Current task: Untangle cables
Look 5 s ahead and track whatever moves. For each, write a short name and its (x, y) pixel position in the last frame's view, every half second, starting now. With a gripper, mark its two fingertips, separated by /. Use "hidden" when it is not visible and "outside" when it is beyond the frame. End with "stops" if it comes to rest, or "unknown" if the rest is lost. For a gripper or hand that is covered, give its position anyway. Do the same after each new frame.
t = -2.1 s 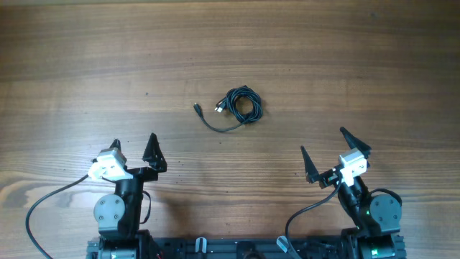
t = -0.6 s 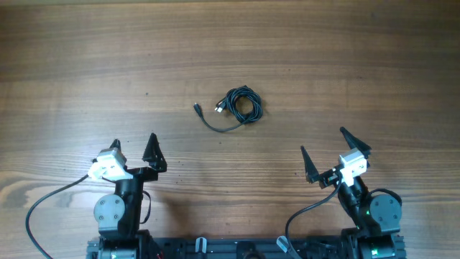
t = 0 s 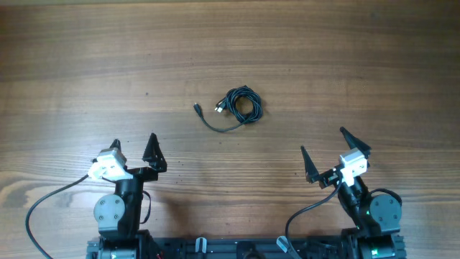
black cable bundle: (238, 107) (238, 107) (238, 107) (238, 107) (238, 107) (238, 107) (243, 117) (247, 125) (249, 127) (249, 127) (247, 122)
robot's left gripper: (119, 140)/(152, 134) (126, 137)/(159, 134) (123, 96)/(158, 89) (174, 61)/(207, 54) (207, 89)/(218, 85) (222, 91)/(234, 88) (226, 99)/(238, 96) (245, 106)/(245, 106) (200, 82)/(200, 82) (181, 84)/(181, 84) (183, 85)/(183, 85)
robot's right gripper: (303, 147)/(340, 129) (304, 142)/(341, 125) (302, 111)/(340, 89) (292, 73)/(326, 54) (285, 72)/(315, 64) (285, 74)/(315, 68) (285, 74)/(315, 68) (285, 74)/(315, 67) (277, 79)/(297, 81) (238, 116)/(254, 120) (241, 112)/(248, 114)

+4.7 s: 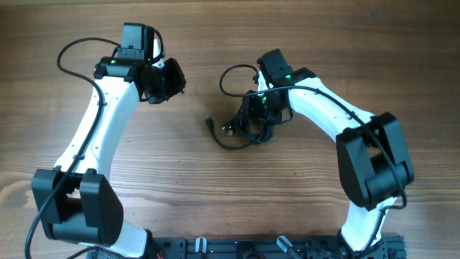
black cable bundle: (249, 127) (245, 119) (253, 89) (255, 86) (257, 89) (260, 92) (264, 96) (242, 103) (210, 108) (210, 99) (213, 99)
robot's left gripper: (183, 85)/(183, 85) (184, 85)/(184, 85) (224, 75)/(229, 73) (232, 65)/(243, 59) (246, 70)/(254, 66) (251, 70)/(251, 70) (252, 79)/(252, 79) (261, 64)/(261, 64) (215, 90)/(221, 87) (184, 89)/(193, 84) (191, 95)/(199, 91)
robot's right gripper: (238, 116)/(253, 121) (241, 107)/(242, 108) (251, 69)/(251, 69) (250, 77)/(251, 77) (252, 78)/(252, 78) (262, 67)/(262, 67) (301, 23)/(301, 23) (295, 46)/(303, 52) (291, 56)/(303, 64) (292, 57)/(305, 65) (293, 59)/(307, 67)

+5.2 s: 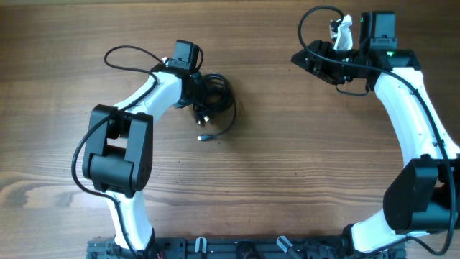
black cable bundle: (213, 99) (228, 77) (234, 74) (236, 73) (236, 70) (236, 69) (231, 75) (226, 81) (207, 94) (203, 98) (202, 97)
robot's left gripper: (196, 95)/(196, 94) (210, 68)/(211, 67) (220, 62)/(221, 61) (230, 56)/(231, 56) (234, 51)/(234, 51) (226, 50)/(226, 50) (196, 70)/(196, 70) (203, 71)/(203, 71) (193, 92)/(193, 92) (190, 100)/(190, 100) (189, 97)/(189, 97)
robot's right gripper: (293, 59)/(307, 67) (252, 59)/(260, 63) (231, 68)/(238, 73) (228, 67)/(235, 72) (224, 56)/(232, 63) (233, 66)/(233, 66) (246, 54)/(247, 55) (227, 83)/(241, 84) (203, 94)/(221, 96) (203, 93)/(219, 95) (202, 100)/(208, 101)

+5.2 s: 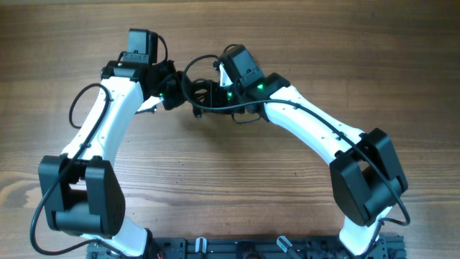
black cable bundle: (203, 95) (209, 82) (210, 79) (208, 83) (209, 82) (212, 77) (223, 80) (231, 81) (228, 88) (222, 103) (225, 104)
robot's left gripper: (195, 89)/(195, 89) (193, 79)/(193, 78) (192, 77)/(192, 77) (194, 78)/(194, 78) (197, 80)/(197, 80) (199, 79)/(199, 79) (186, 93)/(186, 93) (180, 92)/(180, 92) (174, 93)/(182, 86) (180, 88)/(193, 76) (188, 77)/(205, 62)
robot's right gripper: (204, 104)/(204, 104) (235, 91)/(235, 91) (214, 68)/(225, 68) (196, 83)/(211, 85) (199, 84)/(212, 86) (209, 79)/(211, 79) (241, 93)/(243, 93) (277, 72)/(279, 73) (254, 85)/(256, 85) (236, 90)/(238, 89) (237, 76)/(238, 73)

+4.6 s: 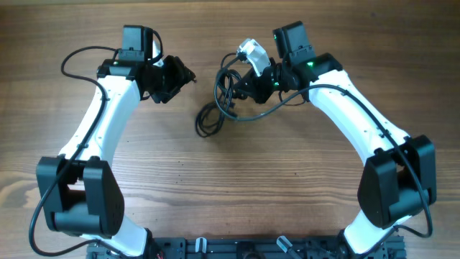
black cable bundle: (221, 103) (226, 105) (230, 105) (232, 98) (234, 96) (235, 95) (237, 96) (239, 94) (235, 93) stops
robot's left gripper: (181, 88)/(195, 76) (187, 73)/(204, 57) (175, 67)/(187, 50) (174, 72)/(186, 55) (200, 76)/(213, 66) (209, 87)/(220, 81) (212, 90)/(220, 86) (220, 89)/(220, 89) (225, 65)/(225, 65) (218, 68)/(218, 68) (222, 69)/(222, 69)
robot's right gripper: (236, 86)/(237, 85) (238, 89)/(238, 86) (233, 88)/(235, 85) (229, 96)/(259, 77) (271, 69)/(300, 69) (269, 72)/(298, 73) (269, 73)/(298, 73) (268, 74)/(295, 74) (250, 54)/(263, 53) (228, 74)/(238, 75) (232, 70)/(243, 73)

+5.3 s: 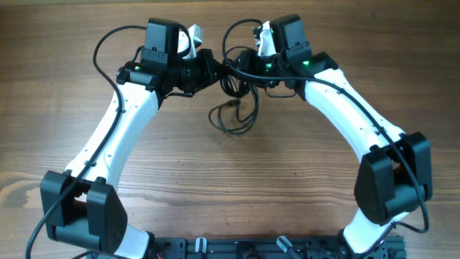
black cable bundle: (236, 92) (260, 87) (211, 103) (217, 107) (217, 107) (217, 107) (215, 105) (216, 103) (212, 102) (213, 105) (221, 86)
robot's left gripper: (227, 71)/(227, 71) (225, 74)/(225, 74) (158, 86)/(158, 86) (181, 91)/(194, 85) (187, 110)/(200, 103) (182, 123)/(187, 119) (180, 118)/(186, 114) (181, 111)/(191, 105) (156, 104)/(168, 91) (158, 105)/(170, 93) (174, 88)/(191, 77)
robot's right gripper: (228, 70)/(238, 73) (243, 70)/(243, 70) (308, 48)/(308, 48) (304, 52)/(310, 54) (293, 56)/(304, 59) (293, 59)/(305, 62) (293, 59)/(305, 63) (267, 67)/(283, 67) (223, 107)/(240, 105) (216, 115)/(217, 115) (230, 87)/(231, 86)

